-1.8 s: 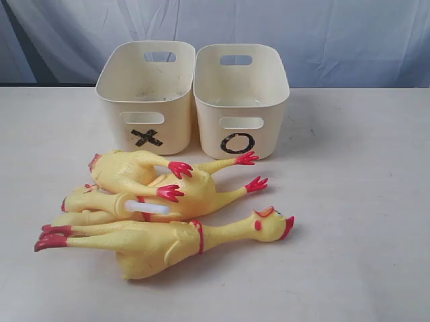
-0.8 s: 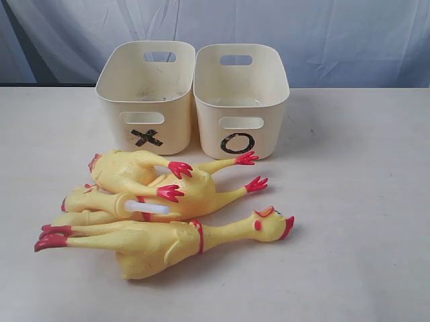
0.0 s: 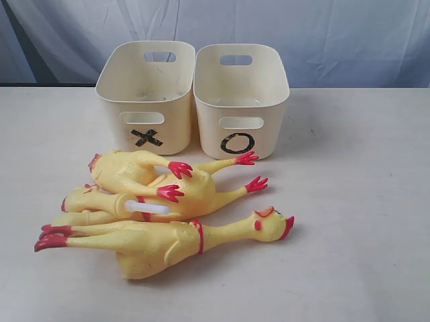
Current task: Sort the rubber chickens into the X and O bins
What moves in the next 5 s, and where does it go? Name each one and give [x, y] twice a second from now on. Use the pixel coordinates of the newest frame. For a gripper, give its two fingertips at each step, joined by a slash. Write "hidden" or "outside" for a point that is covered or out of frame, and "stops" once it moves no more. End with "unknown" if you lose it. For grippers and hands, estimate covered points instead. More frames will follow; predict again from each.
robot's left gripper: outside outside outside outside outside [3, 132]/[4, 132] [110, 191]/[119, 223] [150, 187]/[157, 223] [156, 191]/[162, 227] [163, 189]/[168, 221] [167, 194]/[172, 227]

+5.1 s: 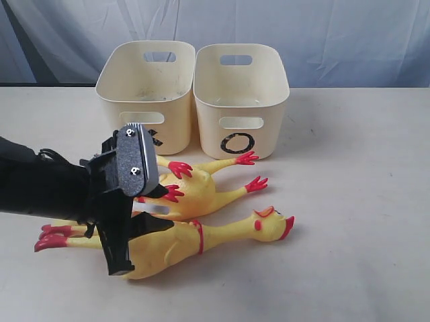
rubber chicken head with white tube: [107, 203] [104, 205] [98, 210] [103, 197] [90, 131] [75, 75] [101, 70] [133, 72] [159, 96] [155, 94] [154, 93]
whole rubber chicken: [165, 242] [166, 246] [169, 255] [179, 261] stops
whole rubber chicken: [169, 199] [167, 200] [161, 202] stops
robot's left gripper: [167, 194]/[172, 227] [166, 203]/[169, 229] [165, 206]/[166, 215] [160, 181]/[161, 191] [129, 100]/[133, 110] [103, 29]/[110, 39] outside/[147, 5] [179, 26]/[184, 35] outside/[167, 35] outside/[160, 17] outside

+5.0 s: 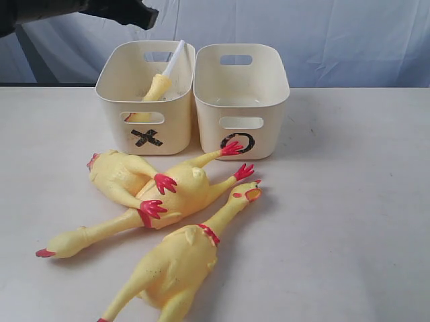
headless rubber chicken body: [126, 180] [126, 180] [126, 180] [126, 180] [126, 180] [126, 180] [126, 180] [126, 177] [126, 174] [127, 165] [129, 151]
robot's left gripper: outside [75, 3]/[119, 33] [136, 86]/[159, 130] [142, 141]/[140, 187] [141, 155]/[131, 193] [150, 148]/[141, 182] [147, 163]/[145, 173] [147, 164]/[145, 173] [147, 162]/[145, 171] [146, 149]/[144, 158] [136, 119]/[138, 129]

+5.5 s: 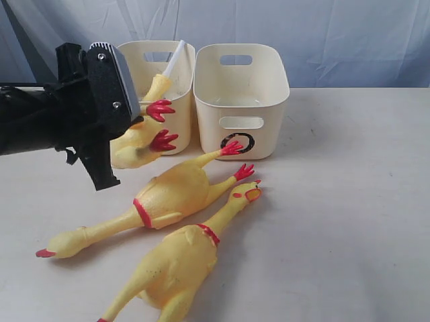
headless rubber chicken body: [131, 138] [127, 107] [122, 76] [128, 54] [134, 52] [149, 81] [159, 93] stops
robot's left gripper: [137, 107]/[140, 117] [127, 84]/[132, 94] [110, 37]/[116, 49] [111, 15]/[118, 25] [119, 14]/[127, 19] [110, 43]/[131, 51] [87, 9]/[128, 24] [79, 7]/[116, 21] [24, 25]/[61, 44] outside/[14, 84] outside

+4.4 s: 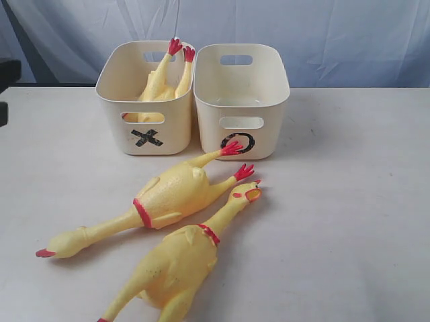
robot's left gripper: outside/[18, 67] outside outside outside outside outside outside outside outside stops
robot's right gripper: outside outside outside outside [393, 195]/[393, 195] [321, 180]/[322, 181] [261, 190]/[279, 206] [231, 197]/[251, 212] [234, 208]/[253, 224] [227, 204]/[246, 220] [217, 203]/[235, 219]

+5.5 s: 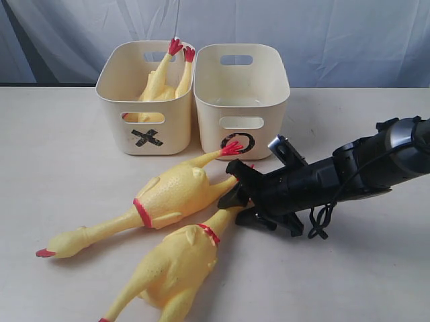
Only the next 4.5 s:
whole rubber chicken: [181, 262] [184, 268] [187, 275] [198, 226] [241, 147] [305, 52] [310, 4] [300, 7] [291, 22] [270, 50]
robot's right gripper: [219, 203]/[237, 220] [226, 208]/[232, 213] [215, 207]/[219, 212] [207, 163]/[210, 167] [276, 45]/[280, 48] outside outside outside outside outside

